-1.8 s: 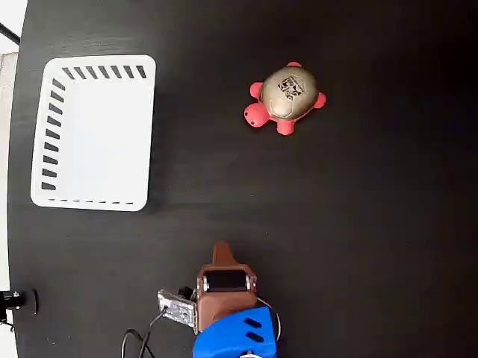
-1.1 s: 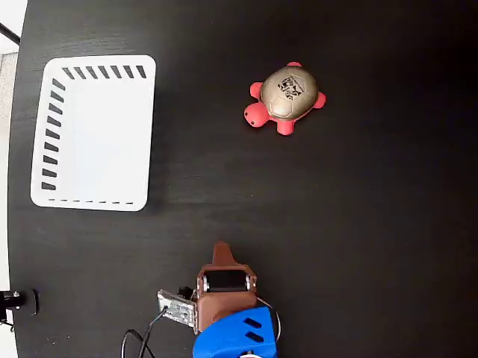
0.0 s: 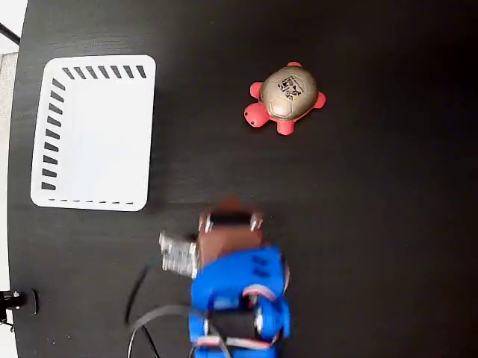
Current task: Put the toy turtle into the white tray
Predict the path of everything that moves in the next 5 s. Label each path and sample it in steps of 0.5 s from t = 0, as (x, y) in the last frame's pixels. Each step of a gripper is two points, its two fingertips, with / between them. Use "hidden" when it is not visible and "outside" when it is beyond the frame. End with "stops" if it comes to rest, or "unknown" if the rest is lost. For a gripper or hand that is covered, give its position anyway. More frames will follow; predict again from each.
red toy turtle with gold shell: (286, 97) (286, 97) (286, 97) (286, 97) (286, 97) (286, 97) (286, 97) (286, 97) (288, 97) (291, 98) (305, 96)
brown gripper on blue arm: (230, 197)/(230, 203) (251, 162)/(252, 169) (272, 128)/(274, 136) (291, 94)/(294, 105) (277, 68)/(294, 112) (272, 56)/(297, 118) (284, 68)/(304, 121) (283, 65)/(301, 120) (285, 70)/(300, 119) (288, 76)/(300, 119) (302, 76)/(313, 117)

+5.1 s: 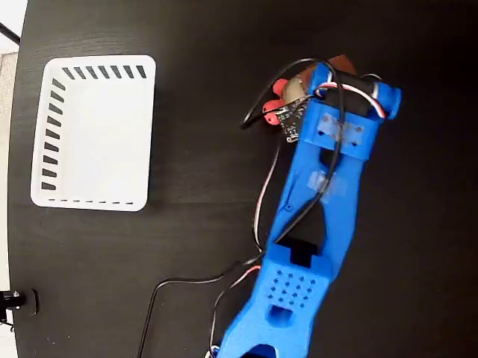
red toy turtle with gold shell: (307, 95) (278, 86) (125, 122) (95, 129) (89, 132) (85, 133) (96, 127) (106, 121) stops
brown gripper on blue arm: (305, 75)/(315, 116) (278, 65)/(287, 110) (119, 94)/(142, 142) (91, 100)/(113, 150) (85, 106)/(106, 153) (80, 110)/(102, 154) (74, 102)/(101, 155) (68, 94)/(100, 155) (129, 122)/(146, 159) (194, 152)/(196, 164) (219, 197)/(219, 204)

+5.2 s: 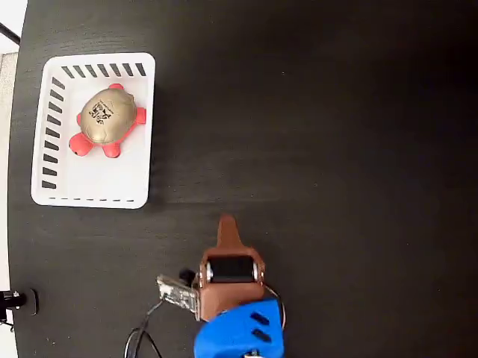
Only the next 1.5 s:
brown gripper on blue arm: (227, 216)/(227, 222) (228, 224)/(228, 229) (229, 232)/(229, 237) (229, 240)/(229, 245)

